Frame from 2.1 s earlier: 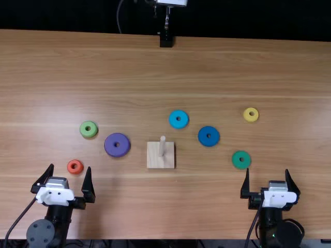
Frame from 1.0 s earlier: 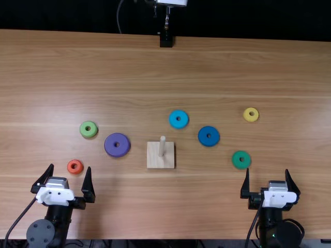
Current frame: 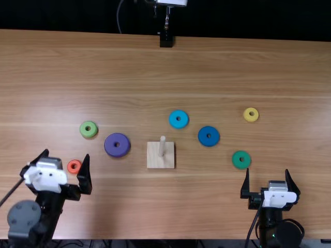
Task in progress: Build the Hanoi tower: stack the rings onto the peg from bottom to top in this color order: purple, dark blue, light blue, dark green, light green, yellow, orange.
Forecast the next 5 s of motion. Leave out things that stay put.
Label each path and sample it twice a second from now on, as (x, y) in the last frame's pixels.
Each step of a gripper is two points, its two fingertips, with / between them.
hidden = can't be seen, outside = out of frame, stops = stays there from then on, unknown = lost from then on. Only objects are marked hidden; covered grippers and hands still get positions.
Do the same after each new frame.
purple ring: (117, 145) (117, 145) (117, 145) (117, 145) (117, 145) (117, 145) (117, 145) (117, 145) hidden hidden (109, 148)
left gripper: (47, 149)/(88, 154) (66, 136)/(104, 142) (82, 134)/(117, 142) (97, 135)/(128, 145) (100, 136)/(130, 147) (103, 138)/(132, 149) (104, 139)/(132, 150) (104, 139)/(132, 150) (104, 141)/(132, 151) (105, 141)/(129, 151) (99, 142)/(122, 154)

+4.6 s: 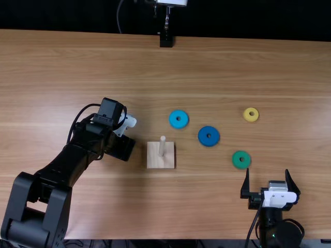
purple ring: hidden (109, 148) hidden hidden hidden (153, 135) (160, 134) (163, 136) (163, 138) (163, 139) (163, 142)
left gripper: (105, 142)/(129, 151) (98, 142)/(121, 154) (107, 137)/(131, 149) (118, 132)/(142, 144) (128, 126)/(153, 138) (141, 129)/(165, 142) (148, 128)/(172, 142) (151, 129)/(175, 143) (151, 130)/(175, 145) (151, 132)/(175, 146) (143, 129)/(170, 143)

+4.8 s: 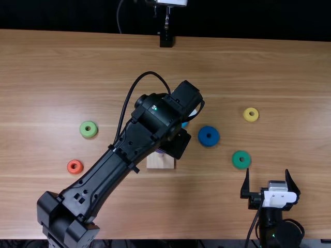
purple ring: (163, 140) (162, 146) (161, 151) (161, 154) stops
left gripper: (151, 133)/(175, 147) (131, 124)/(162, 136) (110, 115)/(149, 124) (73, 116)/(118, 118) (55, 145)/(95, 145) (51, 167)/(87, 165) (50, 165)/(86, 165) stops

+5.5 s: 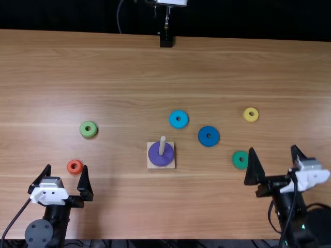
right gripper: (251, 148)/(294, 145) (224, 114)/(266, 111) (206, 129)/(244, 124) (196, 138)/(230, 132) (193, 138)/(225, 133) (192, 137)/(223, 132) (191, 137)/(222, 131) (193, 141)/(223, 135) (196, 144)/(224, 138) (195, 141)/(223, 135) (194, 141)/(223, 135)

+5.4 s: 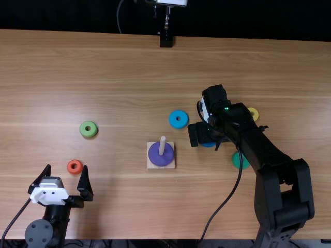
right gripper: (194, 141)/(223, 134) (195, 140)/(221, 134) (197, 140)/(219, 134) (198, 136)/(218, 131) (199, 127)/(220, 122) (181, 139)/(202, 130) (166, 141)/(185, 129) (157, 147)/(176, 133) (157, 147)/(176, 134) (156, 149)/(175, 135) (154, 150)/(173, 136)

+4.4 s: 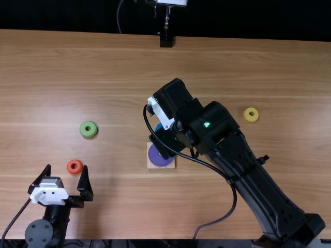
right gripper: (157, 148)/(176, 135) (154, 150)/(173, 136) (154, 150)/(172, 136) (153, 150)/(172, 136) (152, 150)/(172, 135) (146, 148)/(171, 131) (153, 120)/(181, 108) (165, 113)/(195, 106) (162, 116)/(191, 109) (164, 121)/(191, 114) (166, 122)/(189, 116)

